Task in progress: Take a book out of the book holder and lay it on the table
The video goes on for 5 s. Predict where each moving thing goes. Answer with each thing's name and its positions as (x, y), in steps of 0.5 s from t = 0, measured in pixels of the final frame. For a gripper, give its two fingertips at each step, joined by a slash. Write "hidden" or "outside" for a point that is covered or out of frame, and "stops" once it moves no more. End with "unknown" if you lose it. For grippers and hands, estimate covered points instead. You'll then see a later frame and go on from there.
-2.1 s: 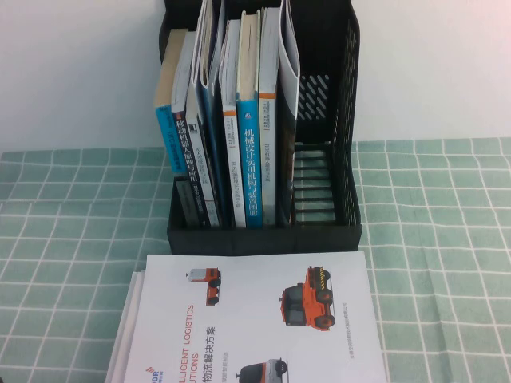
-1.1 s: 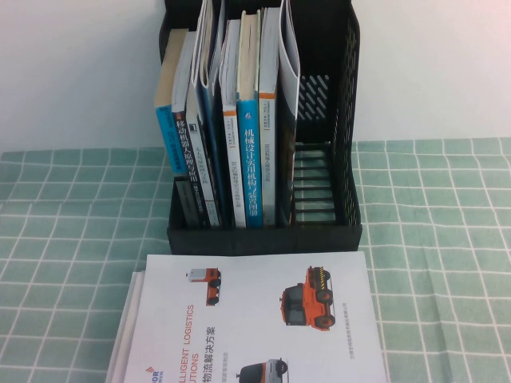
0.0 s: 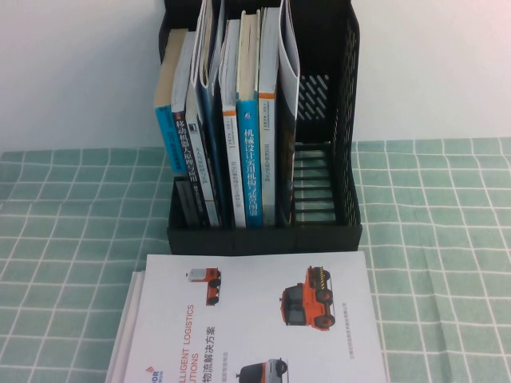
thin white and grey brochure: (287, 112) (287, 112) (287, 112) (287, 112) (287, 112) (288, 112) (290, 111) (297, 105) (343, 67) (380, 62) (341, 153)
robot's left gripper: outside (193, 121)/(193, 121) (288, 116)/(289, 116) (286, 127)/(286, 127) (287, 121)/(288, 121) (325, 129)/(325, 129) (294, 132)/(295, 132) (288, 129)/(289, 129) (265, 21)/(265, 21) outside (78, 133)/(79, 133)
robot's right gripper: outside outside (414, 139)/(414, 139) (294, 154)/(317, 132) (287, 140)/(312, 123) (287, 140)/(312, 124) (289, 136)/(314, 121) (305, 122)/(308, 120) outside outside (327, 118)/(328, 115)

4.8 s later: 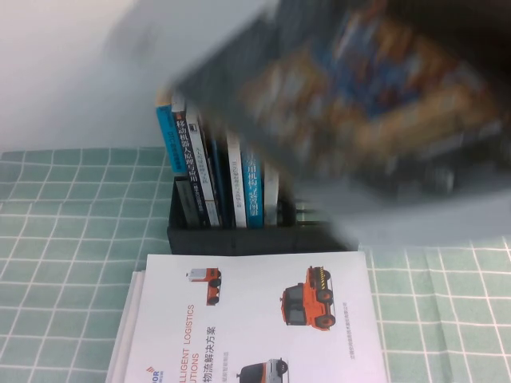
thin white and grey brochure: (372, 108) (295, 221) (272, 250) (272, 271) (273, 323) (273, 335) stops
robot's left gripper: (16, 69)/(16, 69) (127, 182)/(127, 182) (129, 193)/(130, 193) (129, 194)/(129, 194) (129, 197)/(129, 197) (126, 204)/(127, 204) (46, 258)/(46, 258) (100, 280)/(100, 280) (101, 329)/(102, 329) (101, 329)/(101, 329) (35, 323)/(35, 323)
robot's right gripper: outside (223, 195)/(223, 193) (208, 229)/(208, 227) (199, 266)/(199, 264) (179, 379)/(175, 331) (130, 203)/(130, 199) (491, 68)/(491, 67) (486, 321)/(486, 321) outside outside outside

